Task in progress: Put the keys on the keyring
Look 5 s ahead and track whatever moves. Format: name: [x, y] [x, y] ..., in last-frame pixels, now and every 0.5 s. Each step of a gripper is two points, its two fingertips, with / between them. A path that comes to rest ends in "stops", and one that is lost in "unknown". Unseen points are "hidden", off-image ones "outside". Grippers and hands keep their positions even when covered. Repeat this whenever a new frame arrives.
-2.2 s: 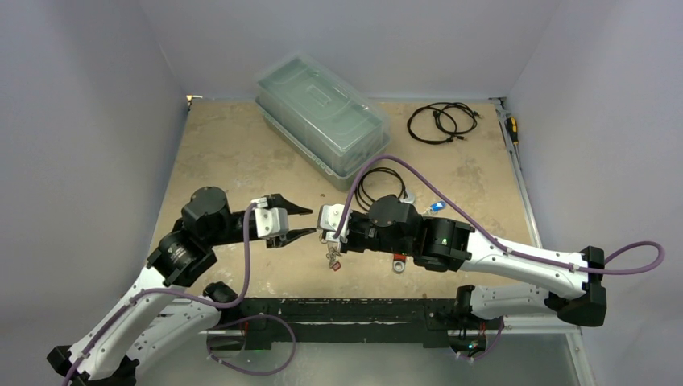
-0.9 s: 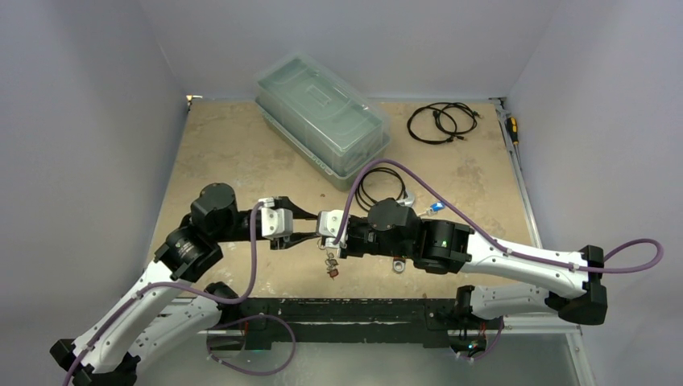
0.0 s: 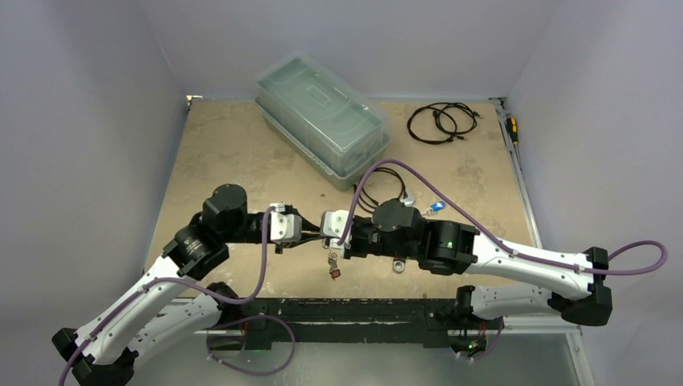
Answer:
large metal keyring plate: [331, 241] [331, 241] [319, 242] [318, 240] [308, 232] [310, 227] [314, 223] [318, 221] [314, 217] [310, 213] [310, 212]
key with green tag: [333, 267] [334, 265] [331, 269] [330, 272] [302, 271] [312, 259] [330, 245] stops
key with red tag: [335, 274] [336, 273] [338, 269] [337, 274] [309, 273] [318, 256] [334, 236] stops
key with black-and-white tag: [332, 261] [333, 260] [321, 265] [321, 267] [292, 268] [299, 256] [313, 244] [316, 236] [316, 240] [316, 244] [317, 247]
robot's left gripper: [325, 231]/[325, 236] [325, 234]/[325, 236] [320, 234]/[320, 236] [316, 232]/[316, 234] [316, 215]/[317, 217] [311, 206]/[312, 208] [310, 206]/[310, 208] [309, 206]/[310, 208] [307, 204]/[308, 206] [306, 200]/[306, 202] [305, 194]/[307, 196]
robot's right gripper: [325, 234]/[325, 234] [326, 235]/[327, 227] [341, 228]/[347, 210] [324, 237]/[328, 221] [310, 237]/[314, 220] [325, 227]/[335, 201] [332, 238]/[351, 198] [317, 230]/[326, 208] [316, 213]/[316, 213] [317, 208]/[318, 208] [316, 201]/[316, 201]

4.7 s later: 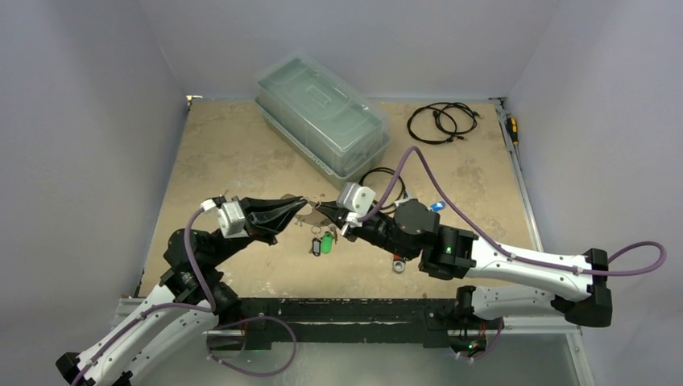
large metal keyring plate: [308, 211] [312, 212] [315, 214] [315, 217] [318, 223] [319, 226] [317, 224] [315, 223] [316, 217] [320, 216] [321, 224]
key with green tag: [327, 243] [329, 240] [332, 237] [336, 240] [340, 247] [340, 248] [337, 244] [330, 242] [327, 240] [333, 239] hidden
key with black-and-white tag: [316, 246] [318, 247] [319, 249] [318, 251] [324, 255] [327, 255] [327, 244] [323, 239] [321, 234] [328, 232] [320, 242]
robot's left gripper: [305, 197]/[306, 199] [305, 193]/[306, 194] [302, 191]/[303, 192] [302, 191]/[303, 192] [308, 199]/[309, 199] [309, 207]/[310, 207] [308, 205]/[309, 205] [306, 206]/[307, 206] [306, 207]/[307, 207] [310, 211]/[311, 211] [317, 218]/[318, 218]
robot's right gripper: [316, 204]/[316, 204] [315, 202]/[316, 201] [316, 202]/[316, 202] [315, 203]/[316, 203] [321, 212]/[321, 212] [322, 217]/[323, 217] [322, 213]/[322, 212] [322, 210]/[322, 210] [319, 204]/[319, 204] [324, 209]/[324, 209] [327, 214]/[327, 214]

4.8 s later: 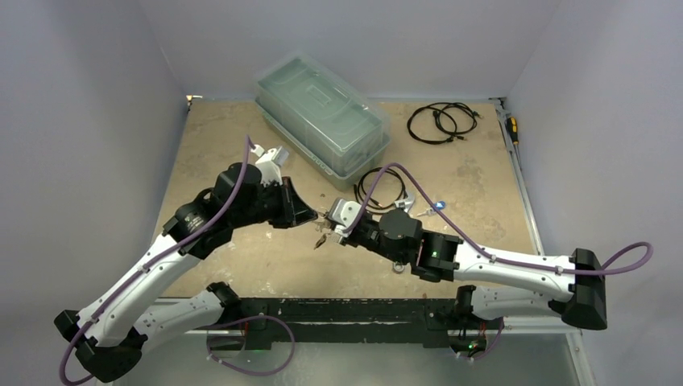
key with green tag: hidden hidden hidden [340, 245] [334, 249] [326, 253] hidden hidden hidden hidden hidden
key with red tag: hidden hidden hidden [344, 237] hidden [332, 245] hidden hidden hidden hidden hidden
robot's left gripper: [316, 216]/[317, 216] [318, 223]/[319, 223] [315, 219]/[316, 219] [316, 212]/[317, 212] [317, 209]/[318, 209] [316, 206]/[317, 205] [320, 209]/[320, 208] [321, 211]/[322, 210] [320, 211]/[320, 210] [319, 211]/[320, 210] [307, 212]/[319, 199]
robot's right gripper: [326, 212]/[326, 212] [327, 220]/[333, 207] [335, 215]/[348, 193] [336, 238]/[342, 219] [331, 238]/[338, 218] [318, 243]/[322, 229] [317, 223]/[322, 214] [320, 215]/[323, 209] [319, 213]/[322, 209] stops

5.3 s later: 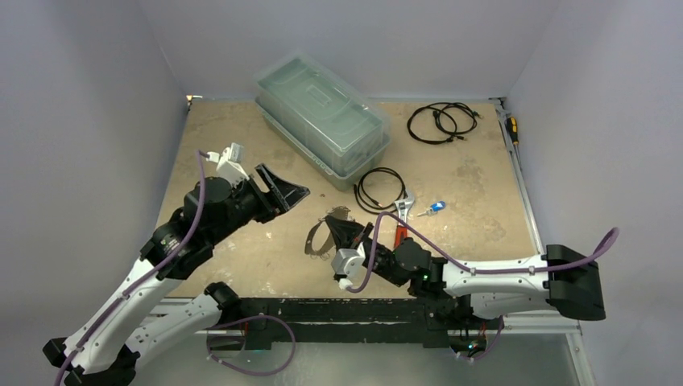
large metal keyring plate: [326, 231] [320, 243] [319, 244] [320, 241] [318, 241] [320, 240] [322, 236] [322, 234] [323, 244] [321, 256] [322, 257]
key with green tag: hidden [311, 242] [310, 249] [316, 248] hidden hidden hidden [322, 229] [320, 242] [315, 257] [315, 259]
key with red tag: hidden [307, 230] [304, 240] hidden hidden hidden hidden [319, 221] [313, 235] [305, 251] [306, 252]
key with black-and-white tag: hidden [317, 258] [321, 261] hidden hidden hidden hidden [328, 247] [324, 259] [315, 278] [318, 278]
robot's left gripper: [291, 198]/[307, 190] [280, 192]/[295, 206] [304, 207]/[311, 223] [314, 217]/[318, 232] [317, 220]/[320, 232] [318, 219]/[321, 227] [320, 218]/[321, 220] [314, 219]/[315, 220] [311, 230]/[311, 232] [310, 238]/[311, 240] [311, 239]/[311, 240]
robot's right gripper: [325, 217]/[325, 217] [326, 225]/[326, 225] [326, 224]/[326, 224] [323, 223]/[323, 223] [322, 220]/[322, 220] [322, 220]/[322, 220] [322, 219]/[322, 219] [333, 214]/[340, 199] [336, 234]/[337, 221] [327, 243]/[327, 232] [322, 242]/[321, 231]

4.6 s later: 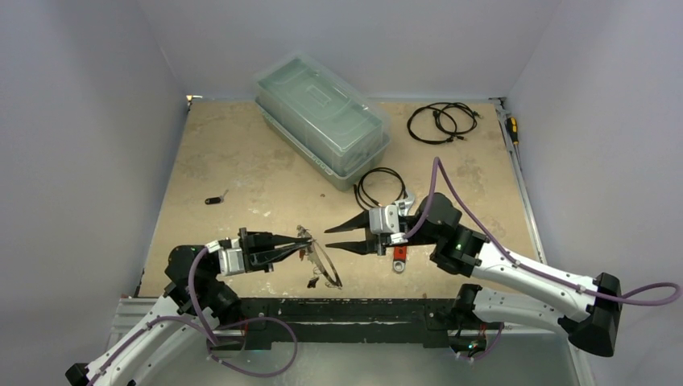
large metal keyring plate: [321, 258] [322, 257] [322, 256] [318, 253] [315, 244] [313, 248] [312, 252] [315, 255] [315, 254] [312, 251] [318, 244]
key with green tag: [314, 260] [316, 258] [318, 256] [323, 248] [318, 241] [310, 247] [308, 247] [314, 248] [314, 250] [310, 245] [319, 242]
key with red tag: [303, 254] [307, 252] [311, 250] [319, 240] [312, 235] [307, 238] [307, 238] [312, 240] [310, 241] [307, 237] [307, 237]
key with black-and-white tag: [313, 282] [319, 277] [326, 272] [324, 268] [317, 263] [314, 271] [314, 269] [320, 268] [319, 273] [309, 269] [320, 260]
robot's left gripper: [310, 239]/[310, 241] [311, 238]/[311, 240] [311, 239]/[311, 240] [310, 233]/[311, 235] [310, 222]/[311, 223] [309, 221]/[309, 223] [308, 232]/[308, 234] [309, 235]/[309, 237] [309, 235]/[309, 237] [306, 232]/[306, 233] [301, 220]/[308, 242]
robot's right gripper: [326, 244]/[325, 232] [321, 241]/[320, 230] [316, 240]/[316, 231] [317, 240]/[317, 223] [337, 228]/[347, 200] [322, 238]/[329, 216] [323, 240]/[325, 221] [317, 239]/[318, 223] [312, 235]/[312, 226] [308, 231]/[308, 231] [317, 224]/[317, 224]

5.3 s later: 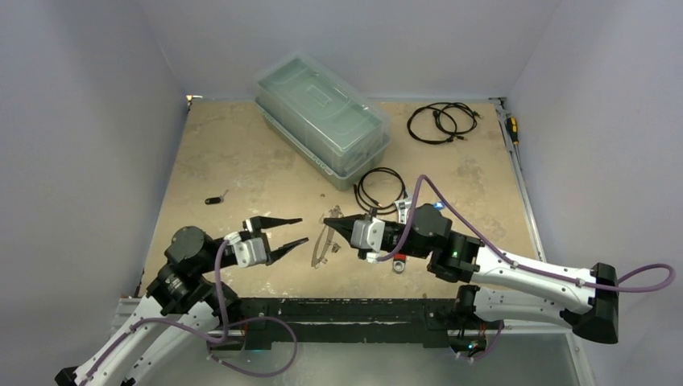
large metal keyring plate: [326, 237] [341, 272] [347, 284] [347, 284] [342, 281] [331, 274] [321, 269] stops
key with green tag: [331, 239] [344, 249] [348, 254] [349, 253] [346, 251] [340, 248] [331, 241] stops
key with red tag: hidden [371, 267] [372, 268] hidden hidden hidden hidden [350, 252] hidden hidden hidden
robot's right gripper: [324, 221]/[324, 221] [331, 210]/[331, 210] [346, 242]/[363, 233] [361, 292]/[375, 282] [372, 303]/[378, 298] [364, 288]/[364, 288] [345, 267]/[363, 254] [349, 269]/[361, 261] [346, 269]/[355, 266] [348, 268]/[357, 265] [352, 266]/[359, 263]

